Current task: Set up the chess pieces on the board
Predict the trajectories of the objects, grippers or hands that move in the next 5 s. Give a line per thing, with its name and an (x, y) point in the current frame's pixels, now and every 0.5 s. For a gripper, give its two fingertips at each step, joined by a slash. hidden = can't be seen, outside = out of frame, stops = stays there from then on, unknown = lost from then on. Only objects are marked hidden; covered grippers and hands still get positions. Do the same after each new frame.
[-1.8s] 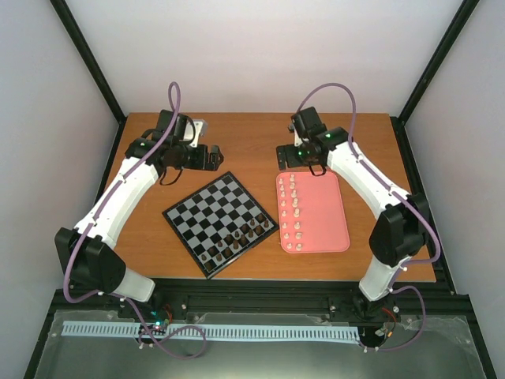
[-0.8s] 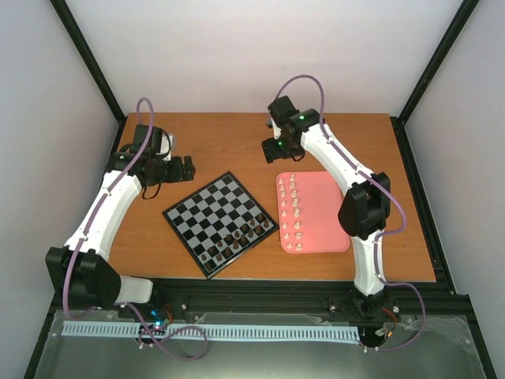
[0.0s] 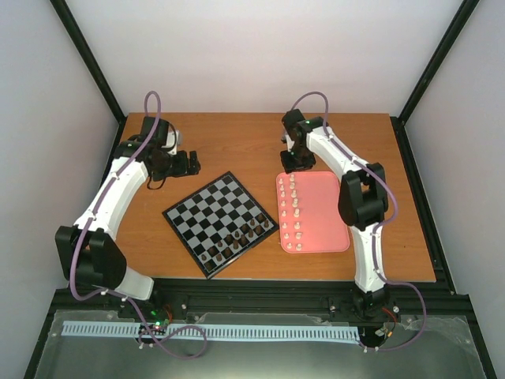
white chess rook: (292, 178) (292, 178) (292, 178) (291, 176) (288, 168) (285, 159) (265, 165) (245, 171) (227, 177) hidden hidden
robot's left gripper: (173, 172)/(200, 167) (173, 173)/(201, 168) (173, 173)/(201, 168) (174, 173)/(201, 168) (174, 173)/(201, 168) (174, 173)/(202, 168) (168, 182)/(195, 173) (159, 197)/(188, 187) (159, 200)/(188, 190) stops
robot's right gripper: (287, 173)/(298, 170) (287, 176)/(296, 174) (290, 177)/(297, 176) (289, 176)/(295, 175) (291, 177)/(294, 177) (284, 158)/(286, 158) (236, 169)/(238, 168) (232, 171)/(234, 171) (226, 175)/(228, 174) stops

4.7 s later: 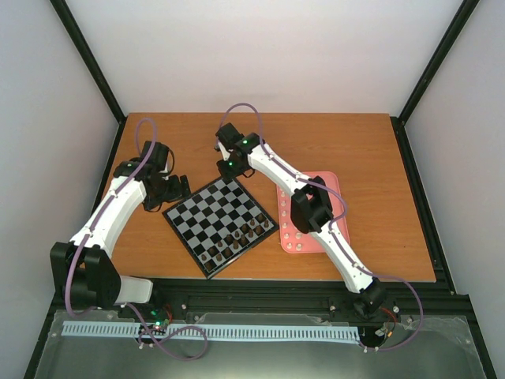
robot's right gripper: (225, 175)/(227, 175) (225, 178)/(229, 176) (222, 180)/(232, 175) (223, 175)/(232, 171) (237, 182)/(237, 182) (235, 187)/(235, 187) (232, 181)/(232, 181) (231, 181)/(232, 181) (233, 181)/(234, 181) (256, 153)/(272, 151) (292, 181)/(308, 178)

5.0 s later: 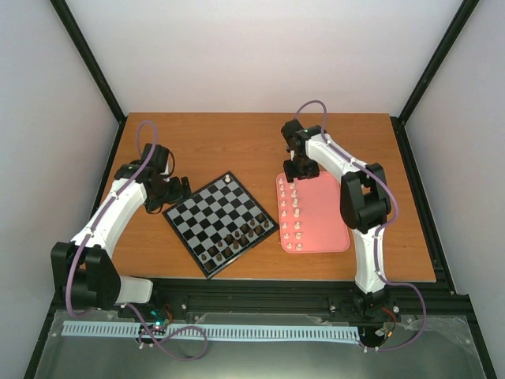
white chess knight: (292, 186) (292, 186) (292, 186) (292, 186) (292, 186) hidden hidden hidden hidden hidden (233, 193)
robot's left gripper: (161, 204)/(189, 194) (161, 205)/(190, 196) (162, 206)/(190, 196) (162, 206)/(190, 196) (162, 207)/(190, 197) (161, 207)/(190, 198) (158, 212)/(187, 202) (158, 212)/(186, 203) (158, 213)/(187, 204) (159, 210)/(187, 201) (186, 188)/(213, 185)
robot's right gripper: (292, 181)/(308, 178) (289, 187)/(303, 184) (290, 189)/(298, 187) (289, 184)/(295, 183) (292, 185)/(293, 184) (268, 152)/(270, 151) (228, 182)/(230, 181) (229, 187)/(231, 187) (232, 193)/(233, 192) (229, 195)/(239, 189) (260, 163)/(276, 157)

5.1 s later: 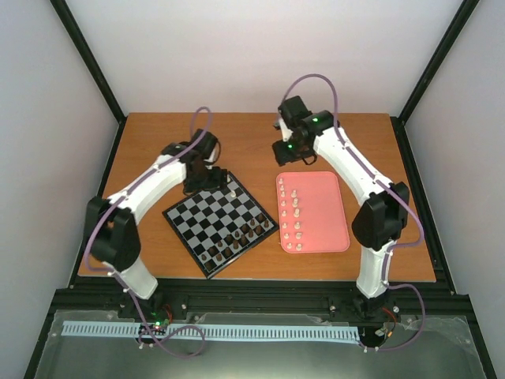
white chess knight: (233, 193) (233, 193) (233, 193) (233, 193) (233, 193) (233, 193) (233, 193) (232, 194) (227, 190) (223, 186) (220, 184)
robot's left gripper: (200, 188)/(226, 187) (223, 189)/(241, 189) (227, 193)/(241, 193) (230, 194)/(238, 194) (228, 198)/(237, 197) (230, 195)/(237, 195) (231, 194)/(237, 193) (233, 193)/(234, 193) (226, 192)/(227, 192) (217, 180)/(219, 180) (217, 180)/(219, 180)
robot's right gripper: (277, 160)/(293, 155) (296, 163)/(312, 160) stops

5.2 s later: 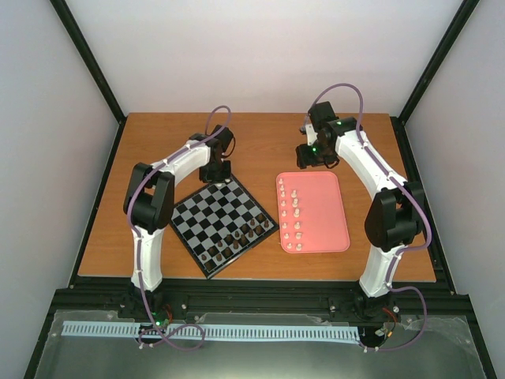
white chess bishop: (294, 193) (294, 193) (294, 193) (294, 193) (294, 193) (294, 193) (306, 198) (323, 207) (327, 219) (317, 225) (310, 225)
robot's left gripper: (217, 182)/(219, 182) (217, 181)/(220, 181) (209, 181)/(226, 181) (195, 160)/(224, 158) (185, 176)/(215, 173) (181, 177)/(211, 175) (179, 177)/(209, 174) (176, 180)/(207, 177) (178, 180)/(208, 176) stops
robot's right gripper: (298, 164)/(315, 162) (298, 165)/(314, 162) (296, 166)/(313, 164) (293, 189)/(310, 186) (290, 194)/(303, 192) (290, 193)/(299, 191) (294, 189)/(295, 189) (294, 183)/(305, 181) (320, 202)/(331, 200) (315, 217)/(327, 215) (313, 222)/(325, 221)

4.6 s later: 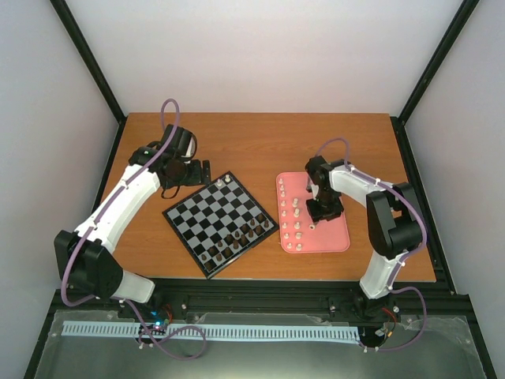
white chess bishop: (313, 225) (309, 225) (308, 223) (308, 223) (308, 224) (309, 224) (309, 223) (306, 200) (280, 171) hidden hidden
robot's left gripper: (179, 180)/(209, 176) (181, 181)/(211, 178) (184, 180)/(213, 177) (184, 183)/(213, 180) (183, 184)/(212, 181) (182, 187)/(212, 185) (182, 187)/(211, 185) (187, 180)/(215, 177) (204, 170)/(224, 157) (187, 174)/(203, 156) (185, 180)/(202, 163)
robot's right gripper: (315, 222)/(327, 220) (313, 222)/(325, 220) (311, 215)/(322, 217) (310, 213)/(319, 219) (309, 218)/(316, 225) (308, 220)/(311, 222) (310, 220)/(311, 221) (311, 194)/(312, 195) (267, 162)/(269, 162) (237, 178)/(239, 177) (240, 182)/(241, 181)

